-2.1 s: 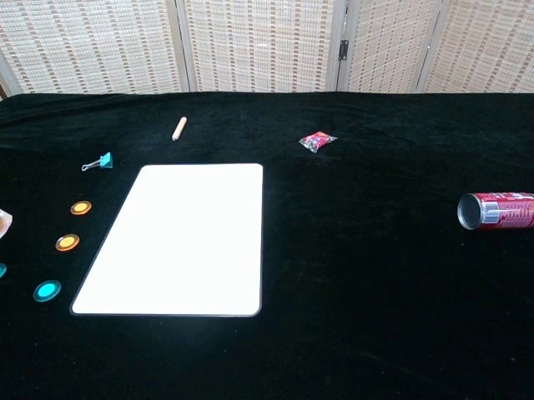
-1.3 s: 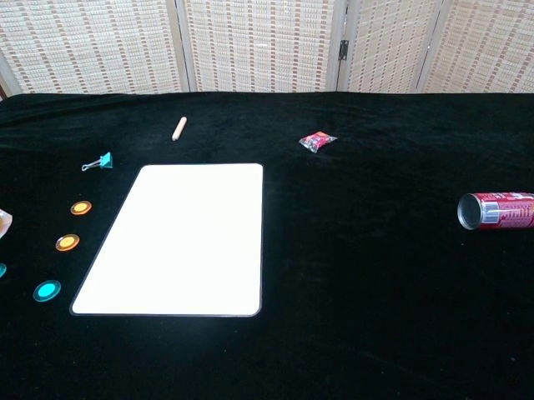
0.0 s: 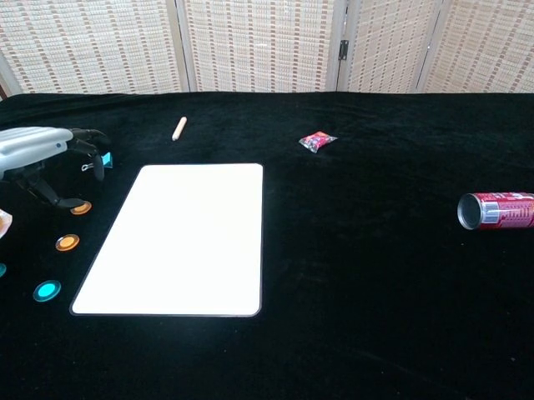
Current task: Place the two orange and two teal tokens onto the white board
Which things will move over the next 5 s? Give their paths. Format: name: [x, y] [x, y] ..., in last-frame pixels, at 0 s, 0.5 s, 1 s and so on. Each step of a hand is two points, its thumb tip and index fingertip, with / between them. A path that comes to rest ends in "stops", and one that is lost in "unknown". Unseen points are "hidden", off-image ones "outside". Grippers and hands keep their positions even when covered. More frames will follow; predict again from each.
orange round token: [81, 208] [81, 208] [81, 208] [97, 194] [126, 176] [156, 184] [161, 195] stops
five-fingered robot hand: [83, 202]/[100, 179] [80, 215]/[93, 197] [79, 216]/[90, 201] [96, 202]/[108, 189] [126, 184]/[139, 173] [148, 190]/[161, 177] [109, 196]/[127, 181] [62, 234]/[81, 217] [64, 250]/[83, 232] [68, 253]/[86, 235] [63, 253]/[81, 237]

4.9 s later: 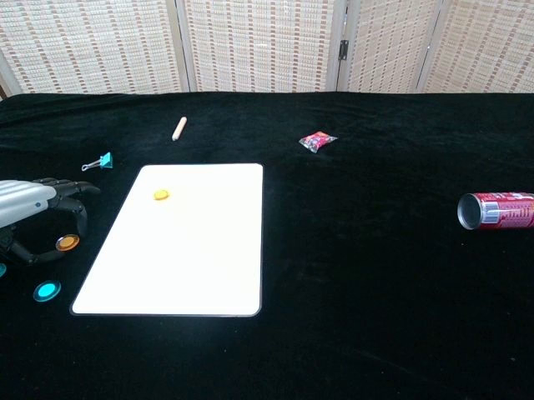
orange round token: [68, 242] [68, 242] [102, 209] [170, 188] [190, 188] [195, 194] stops
five-fingered robot hand: [63, 253]/[82, 237] [62, 253]/[78, 237] [97, 219]/[113, 203] [166, 196]/[180, 182] [186, 196]/[199, 183] [187, 192]/[204, 175] [137, 190]/[156, 175] [60, 219]/[79, 206] [12, 253]/[28, 238] [0, 273]/[9, 255] [0, 281]/[5, 262]

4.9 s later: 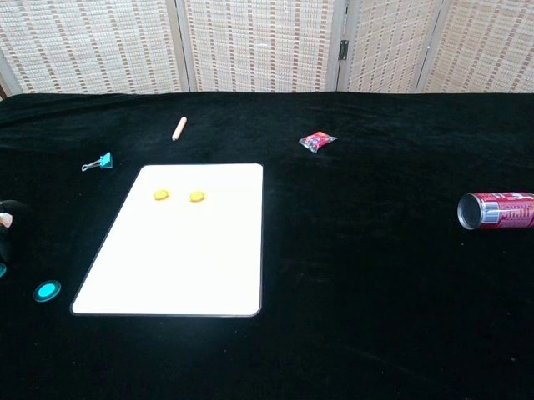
teal round token: [0, 271] [0, 271] [3, 261] [84, 228] [140, 225] [152, 232] [159, 240] stops
five-fingered robot hand: [0, 281]/[5, 262] [0, 283]/[5, 265] [0, 272]/[11, 253] [78, 238]/[94, 222] [133, 235]/[152, 220] [144, 242]/[163, 227] [137, 236]/[169, 209] [62, 270]/[91, 250] [30, 298]/[60, 275] [37, 303]/[65, 281] [40, 303]/[63, 284]

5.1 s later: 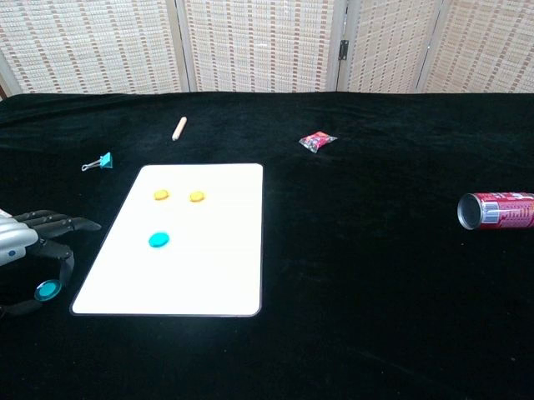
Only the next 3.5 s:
teal round token: [48, 290] [49, 274] [133, 217] [182, 217] [196, 230] [199, 238] stops
five-fingered robot hand: [41, 303]/[63, 284] [43, 287]/[65, 269] [127, 229]/[146, 214] [178, 228]/[195, 215] [192, 239]/[213, 224] [195, 244]/[225, 223] [131, 175]/[164, 134] outside

